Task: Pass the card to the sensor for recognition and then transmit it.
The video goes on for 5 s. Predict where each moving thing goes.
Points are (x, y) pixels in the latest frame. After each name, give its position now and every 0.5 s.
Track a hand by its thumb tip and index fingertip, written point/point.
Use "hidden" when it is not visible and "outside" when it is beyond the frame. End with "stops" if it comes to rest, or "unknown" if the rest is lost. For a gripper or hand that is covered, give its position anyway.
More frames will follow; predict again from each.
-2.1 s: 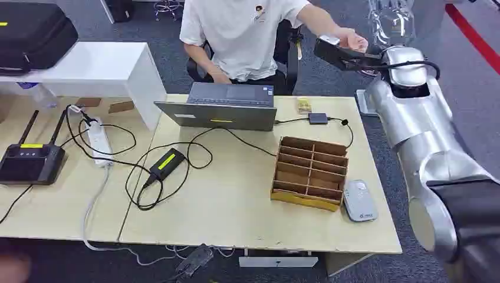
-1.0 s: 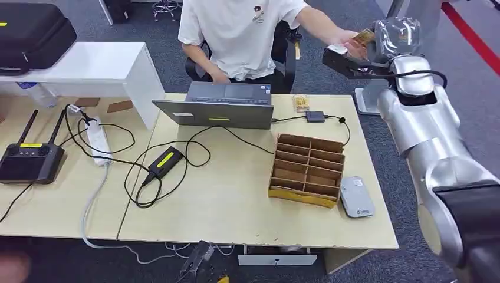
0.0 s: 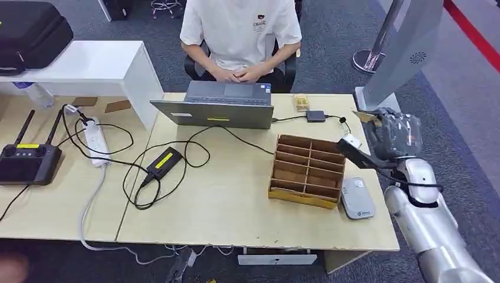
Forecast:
yellow printed card: (366, 117) (371, 133) (364, 150) (368, 178) (373, 190) (370, 186) (365, 172) (357, 143) (326, 100) (277, 78) hidden
right robot hand: (370, 124)/(375, 115) (375, 139)/(381, 131) (370, 157)/(373, 149) (373, 184)/(376, 176) (378, 196)/(381, 188) (375, 192)/(378, 183) (370, 178)/(373, 168) (362, 149)/(366, 140) (332, 106)/(334, 96) (284, 84)/(283, 71) (284, 112)/(282, 70)
human hand on the left: (241, 73)/(242, 81) (243, 73)/(244, 81) (244, 72)/(245, 81) (244, 72)/(245, 81) (244, 72)/(245, 81) (244, 72)/(245, 81) (240, 74)/(241, 82) (230, 79)/(229, 85) stops
human hand on the right: (235, 74)/(240, 80) (234, 72)/(237, 78) (233, 68)/(237, 76) (233, 69)/(237, 76) (233, 69)/(237, 76) (233, 69)/(237, 76) (244, 67)/(246, 74) (270, 63)/(270, 70) (298, 78)/(303, 86) (277, 75)/(273, 81) (286, 81)/(283, 84)

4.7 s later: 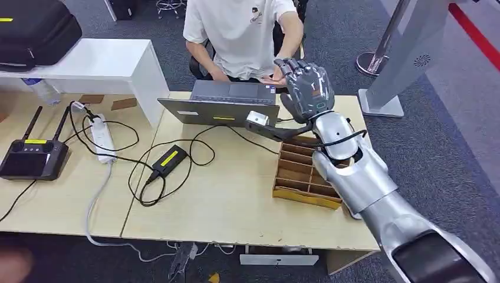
yellow printed card: (272, 80) hidden (305, 99) (302, 100) stops
right robot hand: (283, 95)/(276, 61) (286, 123)/(286, 76) (292, 150)/(297, 98) (297, 179)/(307, 130) (299, 204)/(310, 157) (299, 221)/(309, 175) (295, 223)/(305, 178) (291, 221)/(302, 176) (286, 220)/(298, 175) (284, 214)/(293, 177) (283, 206)/(288, 182)
human hand on the right: (275, 78)/(263, 80) (294, 82)/(297, 87) (303, 90)/(313, 94) (298, 100)/(310, 103) (293, 103)/(304, 108) (285, 95)/(292, 98) (257, 64)/(257, 59) (248, 68)/(249, 68) (239, 73)/(241, 78) (236, 75)/(238, 81) (235, 75)/(238, 81)

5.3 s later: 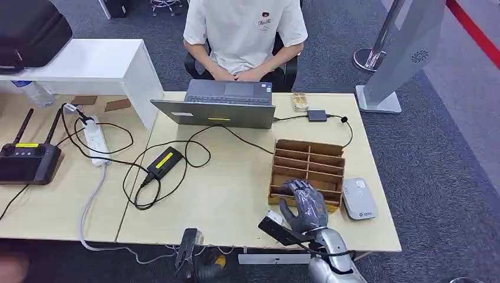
pale printed card: (284, 196) (286, 198) (289, 200) (293, 192) (294, 177) (294, 142) (297, 102) (298, 79) (297, 81) (298, 97) (300, 102)
cardboard divider box: (307, 175) (309, 183) (311, 190) stops
right robot hand: (282, 201)/(284, 184) (287, 202)/(287, 187) (293, 203)/(290, 189) (295, 195)/(292, 182) (294, 179)/(291, 167) (295, 145)/(291, 132) (297, 106)/(295, 93) (297, 91)/(298, 64) (308, 94)/(319, 48) (349, 89)/(370, 42) (430, 96)/(462, 47)
human hand on the right: (235, 75)/(237, 81) (235, 75)/(237, 81) (235, 75)/(237, 81) (235, 75)/(237, 81) (246, 62)/(247, 61) (270, 80)/(276, 80) (290, 100)/(295, 111) (295, 84)/(294, 99) (294, 82)/(297, 91) (295, 96)/(298, 104) (290, 102)/(303, 108)

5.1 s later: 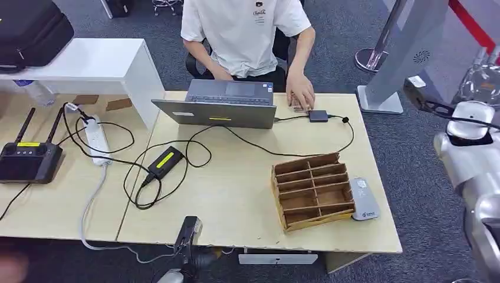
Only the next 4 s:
cardboard divider box: (312, 192) (311, 191) (311, 191) (307, 183) (302, 173) stops
human hand on the right: (289, 103)/(305, 109) (293, 125)/(306, 132) (298, 147)/(307, 156) (297, 158)/(304, 172) (294, 157)/(300, 176) (296, 139)/(300, 154) (299, 120)/(301, 131) (291, 101)/(301, 106) (292, 98)/(303, 102)

